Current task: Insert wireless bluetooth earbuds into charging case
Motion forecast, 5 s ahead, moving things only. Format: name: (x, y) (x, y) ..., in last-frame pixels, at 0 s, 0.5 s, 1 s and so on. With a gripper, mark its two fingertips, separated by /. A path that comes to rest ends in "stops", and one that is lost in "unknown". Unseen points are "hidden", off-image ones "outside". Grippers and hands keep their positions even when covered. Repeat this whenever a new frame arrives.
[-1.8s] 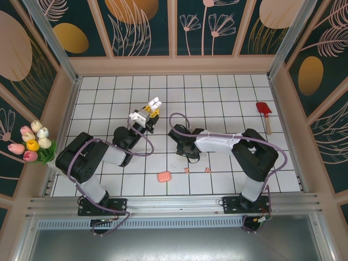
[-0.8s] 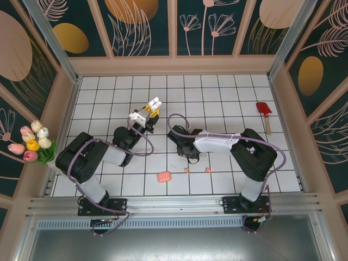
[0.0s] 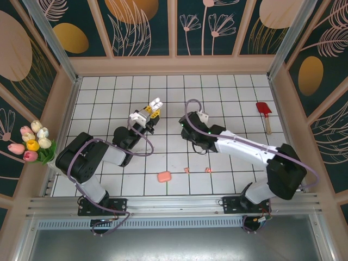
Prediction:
white charging case: (156, 104) (159, 103) (162, 102) (165, 101) (165, 99) stops
robot's left gripper: (155, 106)/(158, 109) (159, 105)/(162, 107) (164, 104)/(167, 107) (165, 103)/(168, 106) stops
robot's right gripper: (186, 130)/(191, 131) (188, 105)/(192, 107) (176, 94)/(180, 94) (168, 94)/(172, 94) (165, 98)/(168, 97) (165, 99)/(168, 99) (166, 98)/(169, 97) (165, 97)/(168, 96) stops

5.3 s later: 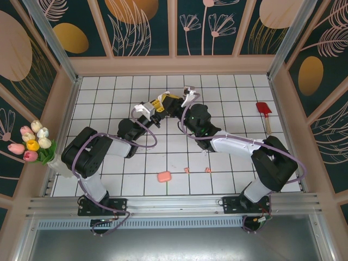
white charging case: (164, 97) (164, 97) (165, 97) (165, 97) (165, 97) (164, 100) (158, 102) (151, 99) (146, 98) (141, 96) (141, 97)
robot's left gripper: (164, 100)/(167, 103) (165, 100)/(168, 103) (165, 100)/(168, 103) (165, 100)/(168, 102) (165, 100)/(169, 102) (165, 100)/(168, 102) (158, 106)/(161, 108) (145, 100)/(149, 102) (140, 99)/(144, 100) stops
robot's right gripper: (164, 95)/(167, 95) (163, 97)/(165, 97) (163, 97)/(165, 97) (168, 92)/(170, 91) (168, 92)/(170, 92) (172, 95)/(174, 95) (184, 112)/(191, 115) (162, 115)/(171, 119) (161, 124)/(170, 127) (162, 127)/(169, 129) (164, 130)/(170, 131)

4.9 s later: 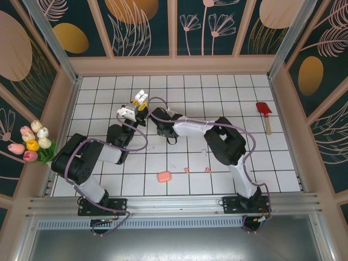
robot's right gripper: (164, 130)/(169, 130) (172, 133)/(177, 133) (176, 130)/(188, 131) (173, 133)/(184, 135) (167, 136)/(178, 138) (168, 134)/(179, 137) (173, 128)/(183, 132) (178, 125)/(188, 130) (181, 127)/(192, 132) (179, 123)/(189, 127) (168, 128)/(179, 132)

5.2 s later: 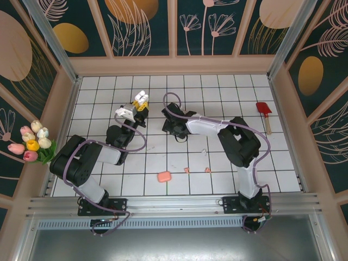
white earbud: hidden (178, 133) hidden hidden hidden (172, 139) hidden hidden hidden hidden hidden
robot's right gripper: (167, 128)/(177, 132) (174, 121)/(184, 125) (172, 126)/(182, 129) (170, 130)/(180, 132) (167, 132)/(177, 134) (169, 135)/(178, 135) (166, 135)/(175, 135) (166, 136)/(175, 135) (167, 137)/(175, 137) stops

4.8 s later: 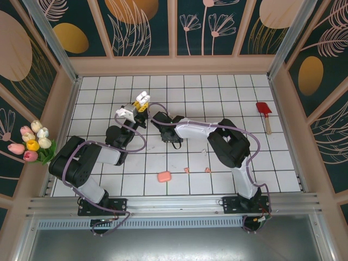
robot's right gripper: (169, 137)/(174, 137) (170, 137)/(174, 136) (172, 139)/(177, 137) (172, 139)/(178, 137) (171, 141)/(177, 138) (171, 141)/(177, 138) (172, 140)/(175, 139) (174, 140)/(177, 139) (179, 140)/(182, 141) (176, 140)/(183, 143) (175, 135)/(184, 133)

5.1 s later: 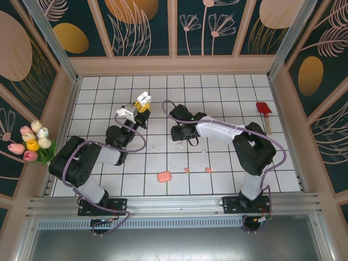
robot's right gripper: (175, 135)/(184, 133) (174, 142)/(182, 140) (174, 144)/(182, 141) (175, 144)/(182, 142) (175, 144)/(181, 142) (176, 145)/(182, 143) (176, 145)/(181, 144) (177, 144)/(180, 144) (184, 143)/(186, 143) (184, 141)/(186, 141) (175, 143)/(180, 144)

